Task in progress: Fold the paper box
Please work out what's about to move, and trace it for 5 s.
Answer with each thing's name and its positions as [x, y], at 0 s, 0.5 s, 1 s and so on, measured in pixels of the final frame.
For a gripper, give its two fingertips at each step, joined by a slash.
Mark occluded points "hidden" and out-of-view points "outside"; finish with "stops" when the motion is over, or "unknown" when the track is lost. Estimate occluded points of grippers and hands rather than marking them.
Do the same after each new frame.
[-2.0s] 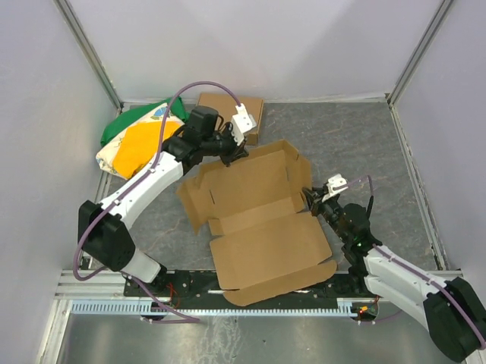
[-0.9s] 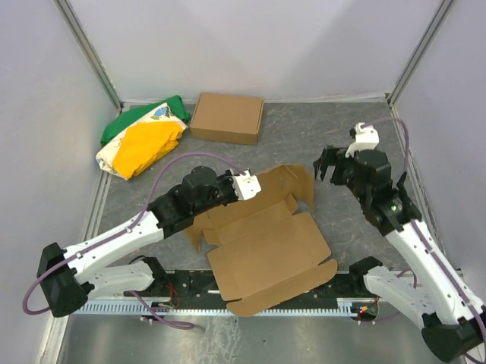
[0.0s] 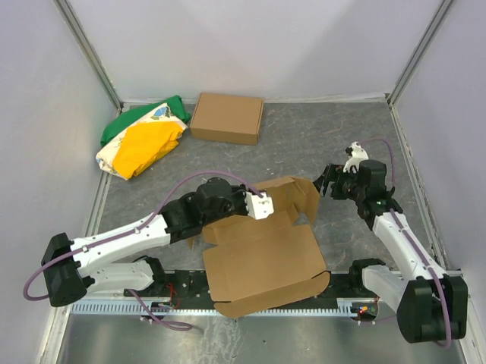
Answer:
robot's left gripper: [255, 189]/[255, 189] [256, 194]/[256, 194] [256, 195]/[256, 195] [257, 197]/[257, 197] [254, 197]/[254, 197] [253, 199]/[253, 199] stops
robot's right gripper: [311, 184]/[331, 185] [313, 175]/[332, 174] [310, 188]/[327, 187] [317, 188]/[332, 188] [317, 178]/[333, 179] [321, 174]/[339, 178] [301, 187]/[315, 186] [287, 196]/[300, 191] [288, 209]/[301, 201] [277, 212]/[287, 204] [279, 202]/[283, 199]

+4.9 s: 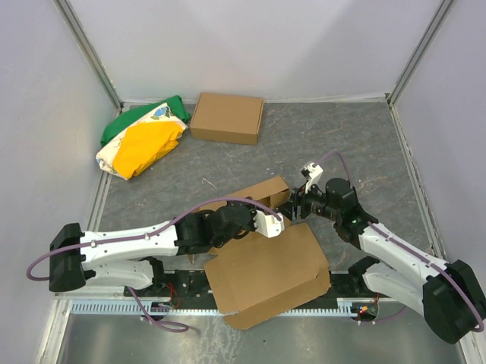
unfolded brown cardboard box: [257, 252] [257, 252] [258, 252] [258, 251] [258, 252] [259, 253] [259, 253] [259, 253] [258, 252] [260, 249] [266, 244]
robot's left gripper: [251, 199]/[251, 200] [250, 199]/[250, 199] [254, 201]/[254, 202] [255, 199]/[256, 203] [248, 181]/[261, 210] [195, 171]/[225, 187] [185, 187]/[214, 193] [184, 184]/[212, 189] [191, 185]/[217, 192] [197, 188]/[223, 194] [195, 187]/[222, 193]
robot's right gripper: [275, 208]/[285, 200] [279, 197]/[279, 197] [287, 199]/[287, 199] [288, 199]/[289, 199] [284, 200]/[294, 198] [289, 204]/[304, 199] [280, 188]/[309, 177] [299, 218]/[315, 210] [285, 216]/[295, 211] [289, 200]/[289, 200] [306, 206]/[306, 206]

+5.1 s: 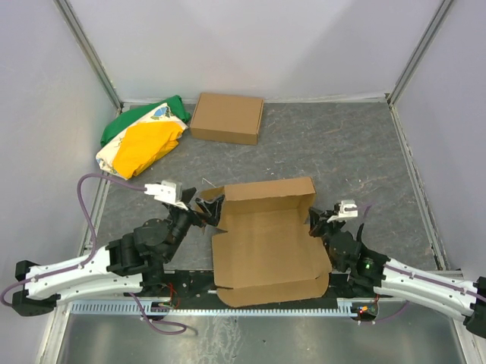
unfolded brown cardboard box: [269, 241] [274, 227] stops
robot's left gripper: [196, 188]/[223, 194] [183, 194]/[210, 193] [171, 212]/[192, 201] [176, 211]/[199, 202] [177, 201]/[201, 195] [178, 195]/[203, 189] [182, 198]/[207, 194] [181, 199]/[206, 194] [182, 201]/[207, 197] [192, 206]/[217, 204] [183, 206]/[208, 206]
robot's right gripper: [310, 208]/[310, 208] [321, 204]/[321, 204] [322, 202]/[322, 202] [310, 203]/[320, 203] [291, 184]/[314, 178] [274, 209]/[287, 190] [269, 204]/[279, 186] [274, 185]/[276, 183] [280, 183]/[280, 183] [277, 197]/[287, 186] [272, 201]/[279, 189]

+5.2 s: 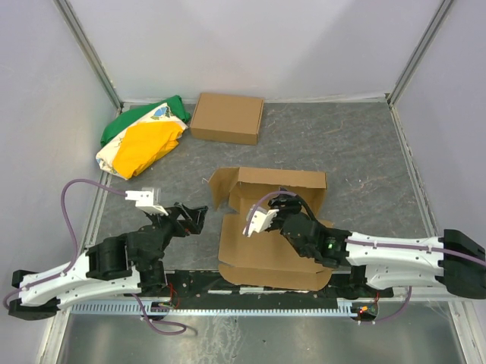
unfolded brown cardboard box: [275, 227] [275, 227] [275, 227] [275, 225] [275, 226] [275, 227] [275, 227] [274, 227] [273, 227] [278, 216] [275, 205]
robot's left gripper: [182, 206]/[206, 206] [181, 206]/[205, 205] [179, 206]/[201, 205] [171, 208]/[192, 204] [177, 216]/[199, 209] [174, 208]/[197, 200] [181, 202]/[205, 196] [179, 203]/[203, 197] [189, 203]/[198, 201] [198, 188]/[217, 188] [190, 149]/[210, 147]
robot's right gripper: [273, 200]/[280, 187] [276, 208]/[288, 184] [276, 197]/[279, 184] [283, 181]/[283, 181] [298, 171]/[312, 163] [328, 181]/[352, 180] [319, 210]/[339, 211] [308, 207]/[329, 206] [318, 198]/[318, 198] [330, 195]/[330, 195] [319, 178]/[319, 178]

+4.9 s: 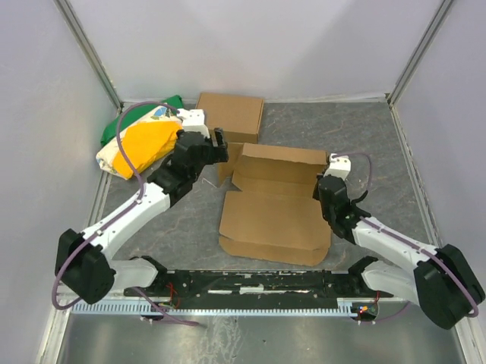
unfolded brown cardboard box: [276, 203] [271, 210] [272, 216] [274, 217] [275, 218] [275, 218] [273, 218] [271, 219] [261, 219] [256, 220] [253, 221]
robot's left gripper: [200, 144]/[224, 143] [176, 156]/[194, 152] [198, 165]/[215, 173] [206, 170]/[221, 183] [207, 174]/[222, 187] [210, 180]/[224, 195] [218, 183]/[230, 198] [227, 186]/[236, 195] [222, 182]/[229, 186] [217, 182]/[218, 182] [215, 182]/[217, 182]
robot's right gripper: [321, 180]/[321, 180] [313, 180]/[313, 180] [311, 182]/[311, 182] [311, 182]/[311, 182] [311, 182]/[311, 182] [311, 182]/[311, 182] [310, 182]/[310, 182] [310, 186]/[310, 186] [304, 192]/[304, 192] [299, 197]/[299, 197] [297, 197]/[297, 197]

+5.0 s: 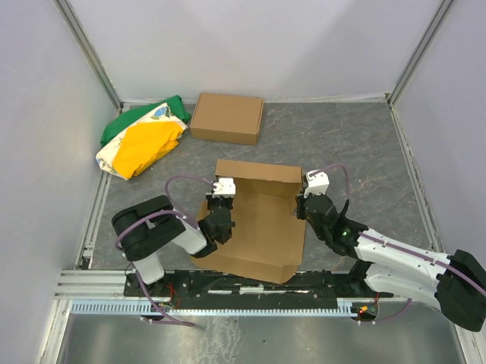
unfolded brown cardboard box: [253, 221] [254, 225] [257, 235] [253, 234] stops
robot's left gripper: [216, 182]/[217, 182] [196, 181]/[216, 178] [190, 191]/[211, 191] [190, 199]/[204, 199] [194, 202]/[210, 202] [198, 201]/[205, 200] [195, 195]/[216, 192] [199, 198]/[222, 197] [188, 193]/[209, 193] [172, 186]/[192, 184] [156, 186]/[175, 182]
robot's right gripper: [297, 197]/[297, 197] [297, 197]/[297, 197] [293, 195]/[293, 195] [289, 191]/[289, 191] [291, 194]/[291, 194] [288, 199]/[288, 199] [292, 199]/[292, 199] [284, 191]/[300, 190] [277, 190]/[306, 187] [280, 209]/[301, 211] [243, 194]/[257, 200]

